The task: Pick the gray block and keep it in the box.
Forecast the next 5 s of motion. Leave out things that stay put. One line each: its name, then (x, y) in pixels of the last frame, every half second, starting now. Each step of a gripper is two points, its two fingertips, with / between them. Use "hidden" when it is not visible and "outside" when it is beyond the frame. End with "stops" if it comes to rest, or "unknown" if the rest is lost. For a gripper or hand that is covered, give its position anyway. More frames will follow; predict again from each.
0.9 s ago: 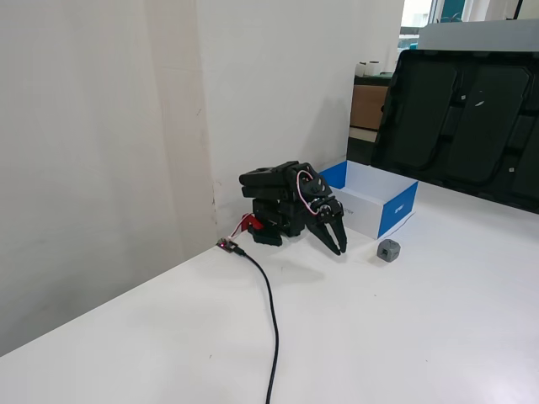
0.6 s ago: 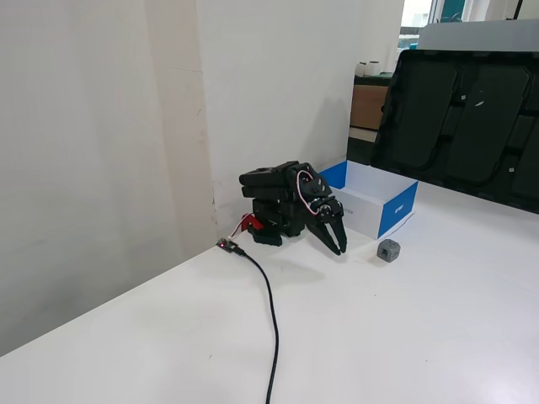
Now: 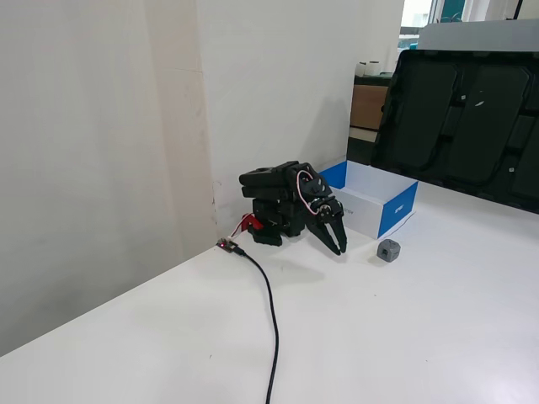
gripper: (341, 253)/(341, 253) (341, 253)/(341, 253) (341, 253)/(341, 253) (343, 252)/(343, 252) (343, 251)/(343, 251) (353, 233)/(353, 233) (363, 233)/(373, 232) (372, 235)/(388, 239) (377, 233)/(395, 240) (380, 238)/(398, 246) (379, 246)/(397, 256)

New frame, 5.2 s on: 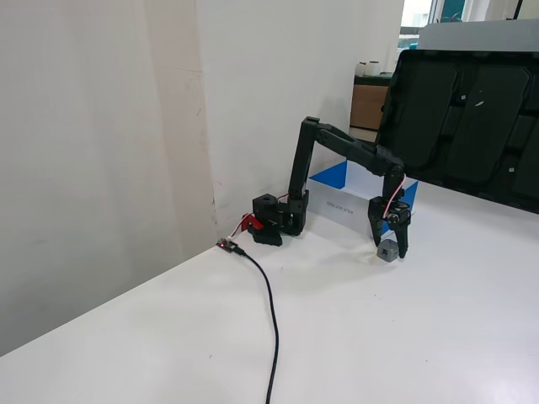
gray block: (388, 250) (386, 249) (400, 226) (399, 169) (371, 168) hidden hidden hidden hidden hidden hidden
gripper: (380, 247)/(398, 257) (381, 249)/(391, 255) (394, 224)/(406, 229) (391, 177)/(404, 175) (361, 172)/(374, 169) (363, 179)/(367, 177) (381, 205)/(384, 205) (357, 250)/(359, 250) (344, 260)/(346, 260) (343, 256)/(345, 256) (340, 254)/(340, 254)

